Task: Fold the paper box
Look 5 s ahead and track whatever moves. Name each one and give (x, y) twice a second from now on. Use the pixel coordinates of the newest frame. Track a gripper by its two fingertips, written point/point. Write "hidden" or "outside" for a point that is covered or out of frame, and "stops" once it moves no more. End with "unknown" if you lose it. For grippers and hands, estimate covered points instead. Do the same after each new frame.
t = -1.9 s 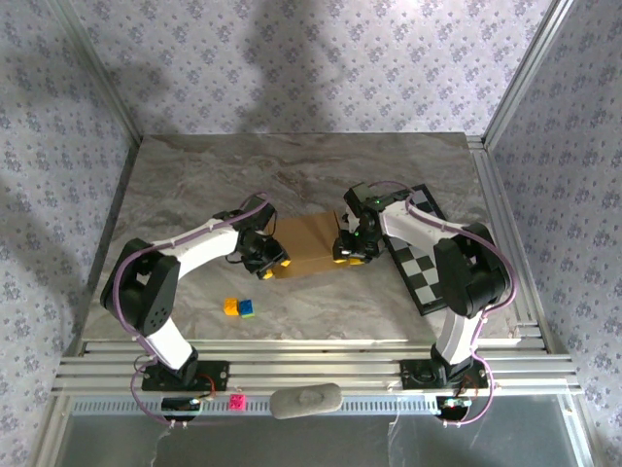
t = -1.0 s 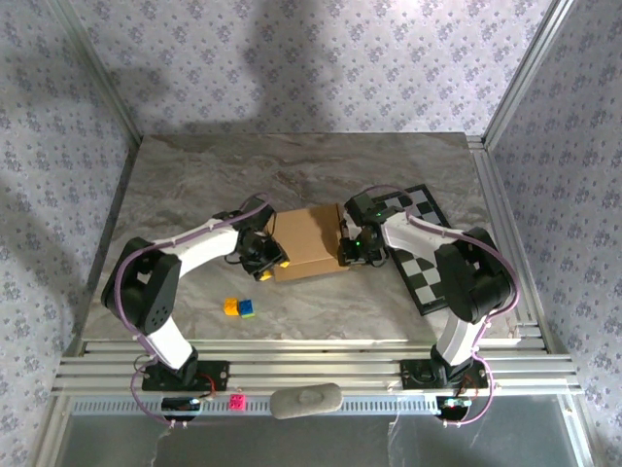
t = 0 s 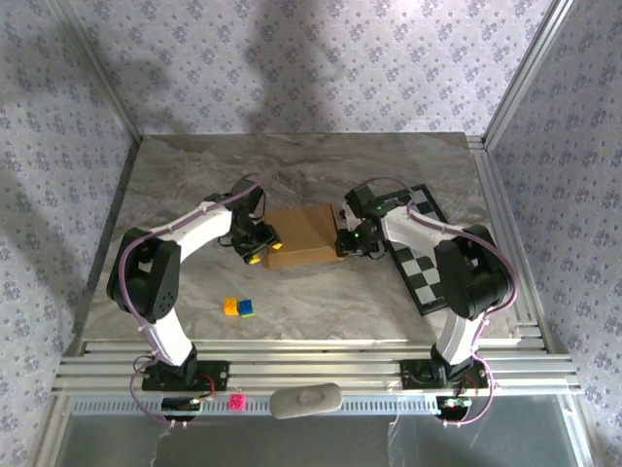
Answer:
brown cardboard box: (301, 236) (301, 233) (300, 231) (300, 230) (298, 229) (297, 229) (296, 228) (295, 227) (293, 225) stops
robot's right gripper: (340, 253)/(347, 253) (339, 247)/(345, 248) (338, 247)/(343, 247) (338, 246)/(343, 246) (338, 244)/(341, 244) (337, 244)/(341, 244) (337, 242)/(341, 241) (338, 240)/(341, 239) (337, 236)/(338, 236) (336, 231)/(336, 231) (333, 229)/(334, 229)

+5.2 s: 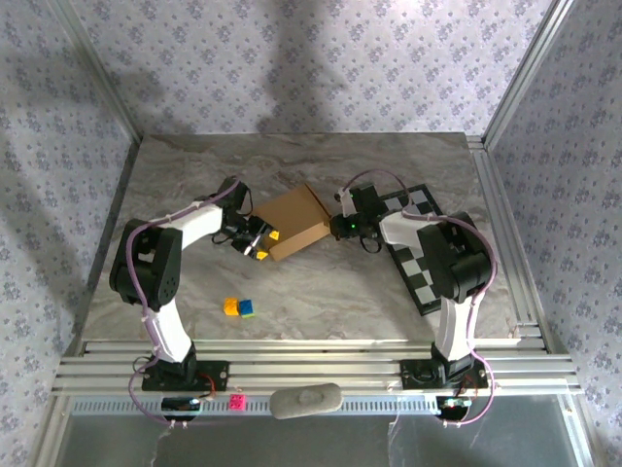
brown cardboard box: (290, 222) (290, 222) (290, 222) (292, 219) (293, 218) (294, 218) (294, 218) (293, 217) (292, 215) (284, 215) (275, 216)
robot's left gripper: (266, 254)/(275, 240) (266, 254)/(275, 240) (266, 255)/(275, 240) (269, 253)/(277, 238) (270, 251)/(278, 237) (270, 250)/(278, 236) (271, 249)/(277, 237) (271, 247)/(276, 237) (272, 243)/(276, 236) (261, 249)/(269, 236) (252, 248)/(258, 240)
robot's right gripper: (332, 228)/(334, 228) (332, 228)/(334, 228) (332, 229)/(335, 229) (334, 236)/(338, 236) (339, 239)/(344, 239) (314, 241)/(321, 243) (283, 251)/(291, 254) (303, 235)/(311, 242) (305, 230)/(311, 238) stops

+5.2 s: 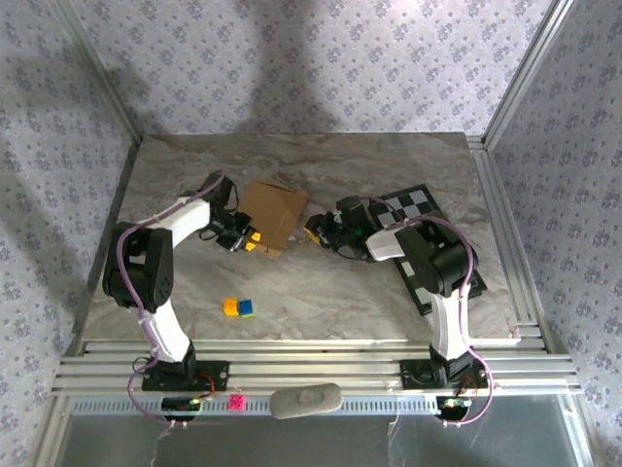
brown cardboard box: (271, 216) (276, 212) (282, 209) (285, 205) (285, 202) (290, 201) (304, 206) (320, 213) (337, 220) (334, 219) (325, 225)
robot's left gripper: (254, 246)/(257, 242) (256, 242)/(256, 242) (262, 234)/(262, 234) (266, 225)/(266, 225) (267, 223)/(267, 223) (262, 231)/(268, 211) (278, 206)/(302, 206) (312, 220)/(334, 250) (321, 218)/(341, 247) (323, 221)/(334, 234) (306, 216)/(315, 226)
robot's right gripper: (306, 226)/(310, 232) (307, 219)/(312, 226) (314, 192)/(325, 213) (308, 201)/(318, 226) (298, 190)/(303, 211) (305, 195)/(308, 206) (336, 191)/(343, 202) (349, 213)/(359, 222) (346, 214)/(356, 223) (340, 210)/(355, 224) (349, 173)/(369, 183)

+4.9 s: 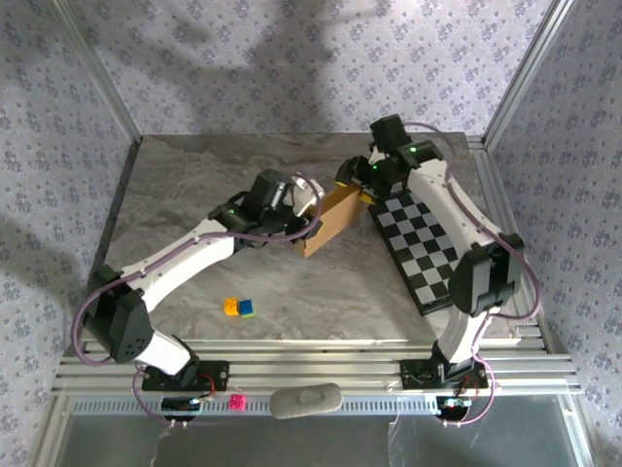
brown cardboard box: (328, 217) (316, 256) (316, 256) (315, 255) (314, 253) stops
robot's left gripper: (309, 213)/(320, 223) (294, 247)/(302, 256) (290, 256)/(297, 265) (290, 250)/(297, 259) (289, 249)/(296, 258) (287, 247)/(295, 258) (285, 246)/(294, 258) stops
robot's right gripper: (341, 183)/(361, 196) (371, 197)/(387, 196) (347, 210)/(355, 204) (342, 217)/(347, 212) (342, 214)/(344, 211) (343, 212)/(343, 212) (342, 214)/(342, 214) stops

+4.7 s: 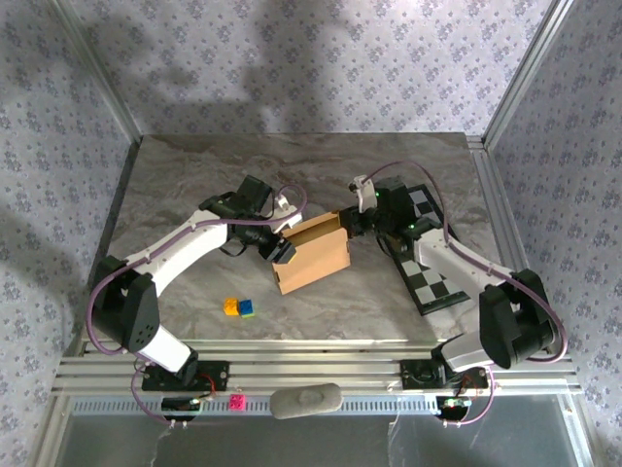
robot's left gripper: (281, 244)/(291, 254) (281, 244)/(291, 254) (280, 241)/(291, 251) (277, 238)/(290, 249) (273, 234)/(290, 247) (261, 225)/(287, 234) (247, 237)/(262, 236) (256, 244)/(268, 242) (260, 245)/(268, 244) (264, 247)/(269, 246) (269, 242)/(269, 242)
robot's right gripper: (339, 216)/(339, 216) (339, 216)/(339, 216) (337, 211)/(337, 211) (337, 212)/(337, 212) (345, 225)/(345, 225) stops

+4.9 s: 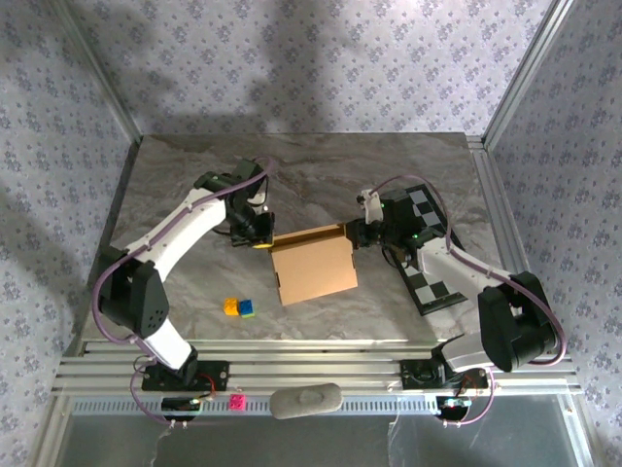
robot's left gripper: (268, 245)/(268, 245) (269, 240)/(269, 240) (270, 234)/(270, 234) (270, 231)/(270, 231) (271, 227)/(271, 227) (272, 228)/(272, 228) (272, 233)/(272, 233) (275, 236)/(275, 236) (278, 238)/(278, 238) (280, 243)/(280, 243) (282, 246)/(282, 246)

